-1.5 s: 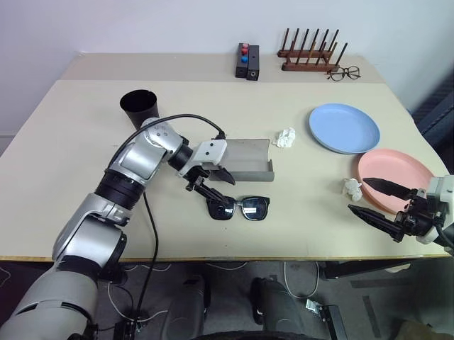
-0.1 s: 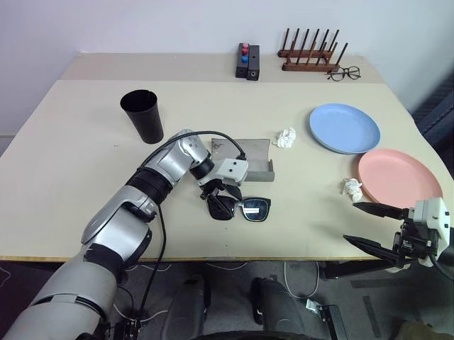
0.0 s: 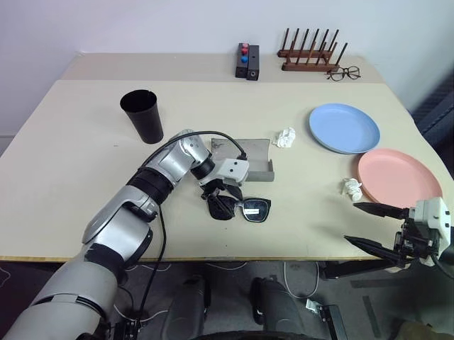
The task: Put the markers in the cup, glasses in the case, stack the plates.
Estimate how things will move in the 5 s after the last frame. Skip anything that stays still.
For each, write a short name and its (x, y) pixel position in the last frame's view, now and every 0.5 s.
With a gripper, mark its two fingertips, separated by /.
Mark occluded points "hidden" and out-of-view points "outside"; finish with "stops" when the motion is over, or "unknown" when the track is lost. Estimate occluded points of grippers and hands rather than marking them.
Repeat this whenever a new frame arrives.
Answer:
black sunglasses: (239, 209) (251, 191) (263, 173) (265, 146) (255, 155) (244, 163) (242, 165) (242, 165) hidden hidden hidden
gray glasses case: (242, 161) (242, 161) (242, 161) (242, 161) (242, 161) (242, 161) (242, 161) (242, 162) (243, 170) stops
left gripper: (233, 217)/(242, 200) (247, 196)/(253, 184) (260, 176)/(263, 168) (268, 149)/(269, 144) (256, 163)/(258, 150) (244, 178)/(248, 156) (250, 140)/(252, 134) (231, 141)/(232, 138) (220, 159)/(221, 156) (246, 123)/(245, 120) (285, 155)/(276, 127)
right gripper: (344, 236)/(353, 204) (342, 232)/(350, 200) (340, 228)/(347, 196) (336, 224)/(344, 192) (335, 225)/(343, 194) (334, 226)/(342, 195) (332, 218)/(342, 187) (329, 214)/(339, 183) (328, 208)/(341, 181) (362, 178)/(389, 165) (377, 195)/(404, 181)

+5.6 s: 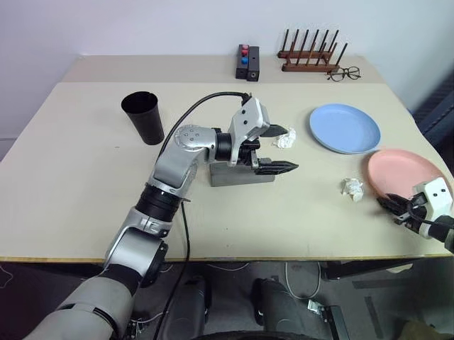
pink plate: (409, 182) (407, 177) (370, 122) (348, 127) (345, 127) (345, 127) (345, 127) (345, 127) (345, 127) (342, 125) (342, 125)
crumpled white tissue: (352, 189) (352, 189) (352, 189) (348, 188) (352, 189) (352, 189) (350, 187) (352, 124) (346, 113) (333, 132) (333, 133)
left gripper: (299, 166)/(288, 132) (285, 181)/(279, 147) (280, 178)/(270, 149) (271, 174)/(258, 145) (270, 185)/(258, 154) (275, 188)/(265, 158) (268, 183)/(259, 153) (270, 174)/(257, 146) (277, 152)/(258, 128) stops
right gripper: (377, 198)/(386, 194) (378, 184)/(388, 181) (345, 133)/(354, 128) (316, 146)/(333, 131) (321, 143)/(340, 122) (350, 186)/(367, 169) (340, 192)/(353, 182) (343, 130)/(351, 124) (340, 119)/(350, 113) (332, 131)/(360, 118) (345, 136)/(371, 121)

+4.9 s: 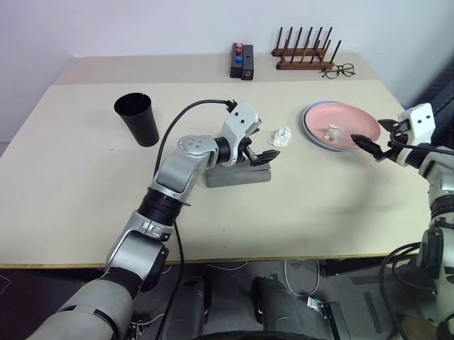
crumpled white tissue: (280, 137) (280, 137) (280, 137) (280, 137) (279, 137) (282, 123) (302, 110) (322, 115) (342, 120) stops
left gripper: (280, 152)/(260, 130) (274, 151)/(253, 130) (261, 154)/(240, 134) (249, 157)/(228, 137) (241, 155)/(219, 135) (244, 156)/(221, 136) (245, 155)/(222, 136) (243, 152)/(220, 132) (240, 149)/(217, 128) (191, 178)/(166, 156) (169, 201)/(144, 178)
right gripper: (350, 135)/(377, 121) (323, 140)/(345, 123) (294, 143)/(314, 128) (269, 145)/(289, 134) (273, 141)/(284, 135) (281, 125)/(288, 121) (296, 111)/(303, 106) (305, 117)/(317, 107) (314, 123)/(331, 108) (356, 178)/(371, 161) (381, 204)/(399, 187)

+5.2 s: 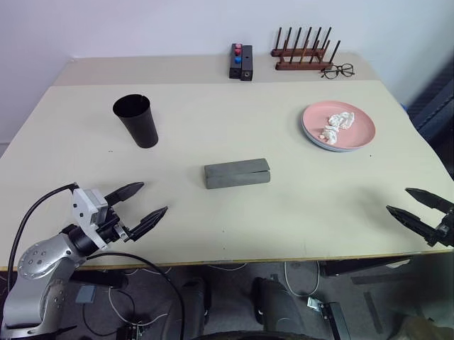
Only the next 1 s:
left gripper: (167, 207)/(144, 183) (165, 198)/(139, 174) (167, 197)/(138, 174)
right gripper: (386, 206)/(405, 188) (388, 207)/(407, 189) (387, 195)/(405, 178)

